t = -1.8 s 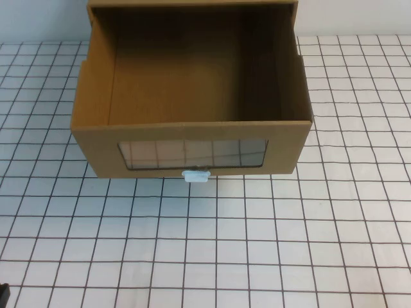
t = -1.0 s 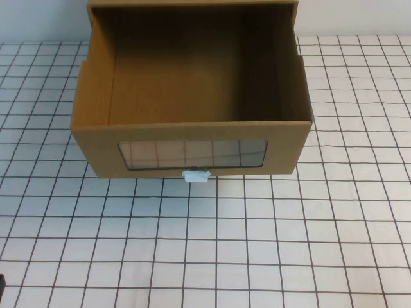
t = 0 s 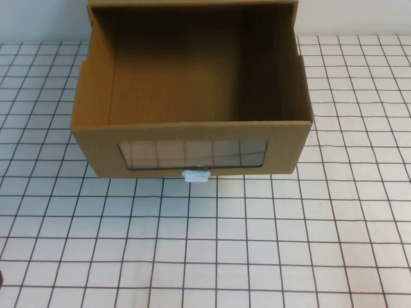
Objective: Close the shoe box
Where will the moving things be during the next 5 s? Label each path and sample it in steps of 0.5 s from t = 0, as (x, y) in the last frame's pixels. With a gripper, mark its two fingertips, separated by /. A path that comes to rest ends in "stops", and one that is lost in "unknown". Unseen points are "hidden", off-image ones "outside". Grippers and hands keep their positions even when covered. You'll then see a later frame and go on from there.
brown cardboard shoe box drawer: (192, 92) (192, 92) (192, 92) (192, 92) (192, 92) (192, 92) (192, 92) (192, 92) (192, 93) (193, 86) (194, 71)
right gripper: outside outside outside outside outside outside (353, 1)/(353, 13) (241, 138)/(241, 152) (187, 196)/(185, 206) (188, 163)/(185, 172) (209, 106)/(207, 114)

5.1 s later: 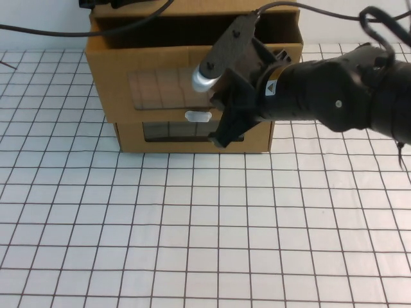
brown cardboard shoe box drawer: (194, 68) (194, 63) (194, 61) (194, 59) (194, 55) (194, 52) (195, 49) (194, 44) stops
left gripper: outside outside outside outside outside outside outside outside (23, 22)/(29, 42) (58, 119)/(64, 141) (50, 158)/(60, 181)
right gripper: (213, 95)/(212, 103) (200, 88)/(199, 96) (166, 83)/(165, 91) (143, 74)/(143, 83) (137, 63)/(138, 71) (131, 51)/(132, 60) outside outside outside outside outside

